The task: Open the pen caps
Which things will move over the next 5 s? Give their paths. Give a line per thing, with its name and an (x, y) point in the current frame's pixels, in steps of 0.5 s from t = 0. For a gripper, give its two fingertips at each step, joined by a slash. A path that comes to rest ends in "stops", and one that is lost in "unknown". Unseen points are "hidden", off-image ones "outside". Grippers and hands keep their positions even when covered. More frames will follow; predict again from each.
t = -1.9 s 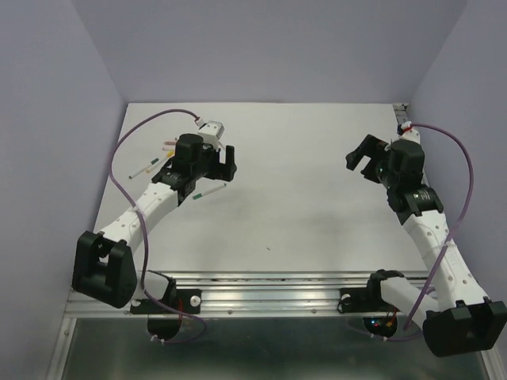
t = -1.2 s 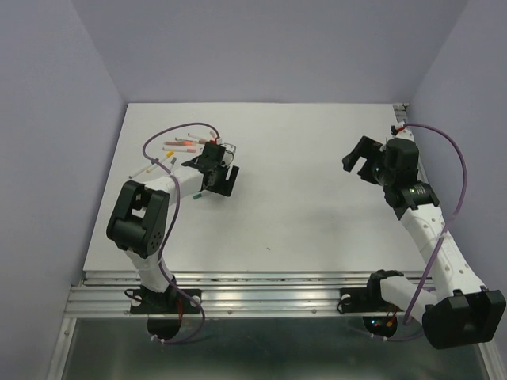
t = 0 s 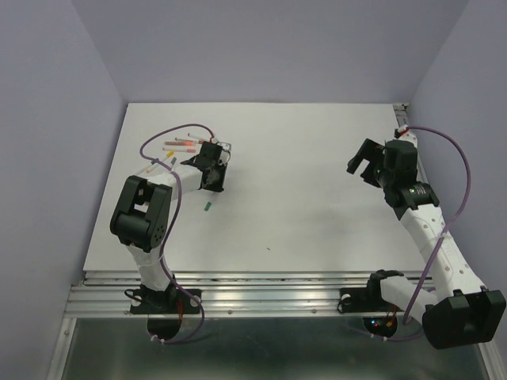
white pen with green tip: (215, 195) (218, 199) (241, 161) (258, 169) (257, 169) (257, 168) (239, 157) (232, 150) (269, 157) (274, 144) (266, 150)
green pen cap: (208, 207) (215, 212) (246, 178) (266, 184) hidden hidden hidden hidden hidden hidden hidden
robot's left gripper: (217, 188)/(221, 189) (220, 192)/(222, 192) (235, 150)/(238, 149) (252, 159)/(254, 158) (251, 158)/(253, 157) (251, 159)/(253, 157) (203, 130)/(205, 127) (228, 148)/(231, 147) (267, 150)/(269, 150) (273, 139)/(275, 138) (264, 145)/(268, 144)
robot's right gripper: (351, 161)/(376, 173) (352, 161)/(375, 174) (291, 187)/(308, 185) (259, 191)/(273, 183) (256, 191)/(264, 186) (259, 190)/(260, 189) (271, 222)/(272, 221) (311, 177)/(313, 178) (346, 160)/(348, 161) (354, 155)/(356, 155) (352, 161)/(357, 162)

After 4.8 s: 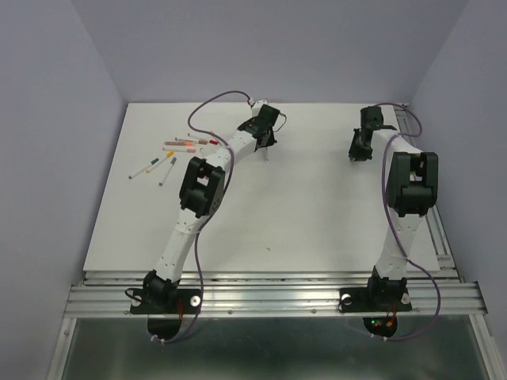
white pen with blue tip: (208, 161) (208, 161) (208, 161) (208, 161) (208, 161) (208, 161) (207, 163) (206, 166) (217, 156) (247, 150) (262, 158)
light blue pen cap: hidden hidden (213, 169) (213, 169) (213, 169) (213, 169) (213, 171) (211, 175) (222, 167) (253, 165) (268, 172)
robot's left gripper: (266, 143)/(268, 143) (260, 146)/(272, 144) (244, 132)/(268, 128) (199, 146)/(221, 137) (200, 155)/(220, 147) (199, 162)/(214, 156) (203, 161)/(212, 157) (204, 162)/(205, 161) (206, 164)/(208, 163) (246, 146)/(249, 145) (262, 158)/(264, 156)
robot's right gripper: (353, 159)/(356, 160) (351, 161)/(359, 163) (341, 152)/(364, 159) (339, 153)/(359, 164) (341, 154)/(360, 167) (343, 155)/(362, 169) (343, 157)/(363, 171) (344, 157)/(364, 171) (327, 158)/(342, 166) (270, 189)/(287, 185) (260, 182)/(273, 177)

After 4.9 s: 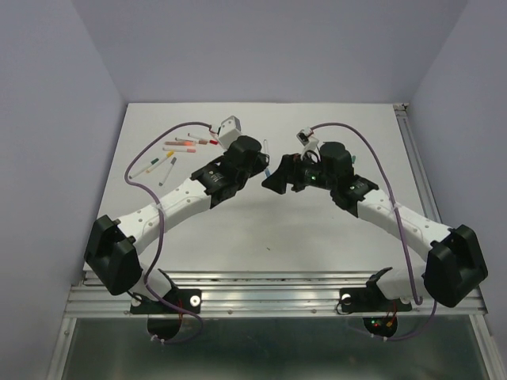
white pen with blue tip: (262, 158) (262, 158) (256, 145) (252, 137) (253, 141) (254, 149) (256, 151) stops
light blue pen cap: (268, 173) (268, 172) (270, 190) hidden hidden hidden (338, 167) (341, 167) (346, 166) stops
robot's left gripper: (261, 157)/(263, 156) (263, 156)/(265, 155) (262, 150)/(264, 149) (239, 132)/(241, 131) (255, 139)/(257, 139) (254, 147)/(256, 146) (255, 150)/(261, 149) (245, 145)/(267, 142) (217, 144)/(240, 138) (176, 159)/(199, 152) (161, 169)/(183, 164)
robot's right gripper: (261, 184)/(276, 179) (260, 181)/(263, 180) (264, 186)/(265, 186) (272, 219)/(273, 218) (316, 177)/(319, 178) (330, 170)/(332, 170) (336, 163)/(338, 164) (344, 166)/(346, 166) (341, 165)/(352, 169) (332, 154)/(355, 163) (326, 154)/(348, 162)

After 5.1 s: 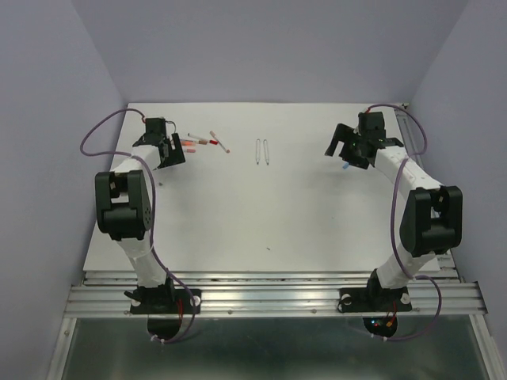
white pen with grey cap: (167, 171) (167, 171) (173, 171) (212, 177) (269, 173) (287, 174) hidden hidden hidden hidden hidden
robot's left gripper: (157, 167)/(179, 162) (162, 172)/(178, 170) (176, 171)/(176, 171) (212, 172)/(212, 172) (276, 167)/(276, 167) (291, 172)/(291, 172) (297, 177)/(297, 177) (293, 176)/(293, 176) (279, 173)/(290, 175) (239, 143)/(264, 137) (226, 145)/(246, 136)
robot's right gripper: (326, 154)/(348, 162) (326, 154)/(348, 163) (327, 158)/(349, 167) (321, 157)/(341, 166) (289, 161)/(304, 159) (288, 153)/(305, 156) (291, 157)/(297, 158) (298, 163)/(311, 167) (298, 162)/(320, 169) (309, 163)/(333, 171) (316, 168)/(341, 175)

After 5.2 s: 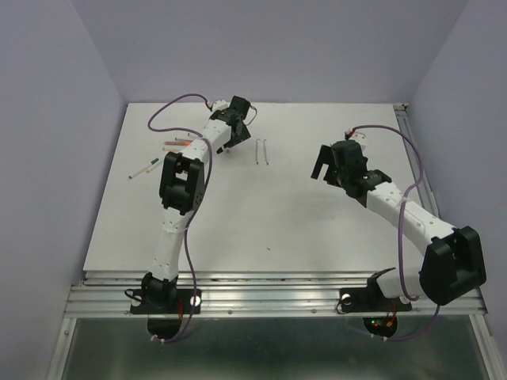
white pen with peach tip: (219, 142) (219, 142) (220, 142) (219, 145) hidden (274, 177) (283, 184) (285, 183) (285, 182) (283, 184) (277, 191)
robot's left gripper: (222, 150)/(240, 141) (220, 150)/(229, 145) (221, 150)/(223, 149) (224, 172)/(226, 171) (250, 182)/(253, 182) (274, 187)/(277, 188) (283, 187)/(286, 188) (282, 189)/(285, 190) (278, 186)/(291, 189) (286, 179)/(291, 180) (280, 179)/(282, 180)
robot's right gripper: (316, 170)/(342, 177) (317, 171)/(343, 178) (320, 173)/(346, 180) (318, 172)/(344, 179) (292, 161)/(312, 164) (276, 165)/(293, 166) (277, 166)/(289, 168) (280, 163)/(286, 164) (282, 162)/(284, 162) (278, 167)/(280, 167) (276, 157)/(278, 158)

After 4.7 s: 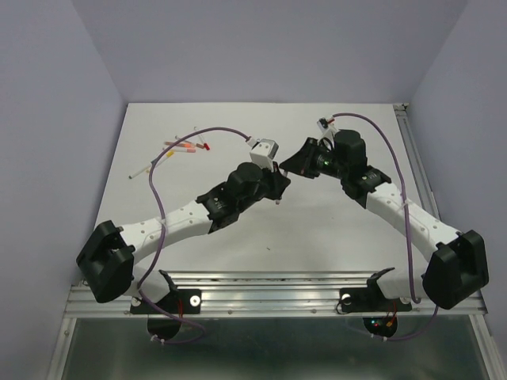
white pen with peach tip: (282, 184) (274, 195) (263, 194) (245, 158) stops
white pen with red cap: (202, 139) (202, 139) (202, 139) (202, 139) (202, 139) (202, 139) (202, 139) (202, 138) (203, 138) (213, 137) (247, 133)
robot's left gripper: (288, 179)/(288, 179) (277, 211)/(278, 211) (268, 188)/(271, 188) (243, 147)/(245, 146) (244, 150)/(246, 150) (237, 148)/(254, 147) (205, 125)/(227, 119) (194, 134)/(214, 129) (201, 134)/(205, 133) (211, 134)/(214, 134) (247, 117)/(250, 116)
robot's right gripper: (279, 165)/(280, 166) (312, 121)/(314, 122) (331, 140)/(334, 141) (339, 170)/(342, 170) (336, 168)/(348, 172) (330, 146)/(354, 155) (335, 148)/(358, 159) (334, 154)/(357, 164) (333, 154)/(357, 164) (330, 152)/(354, 162) (296, 167)/(313, 166)

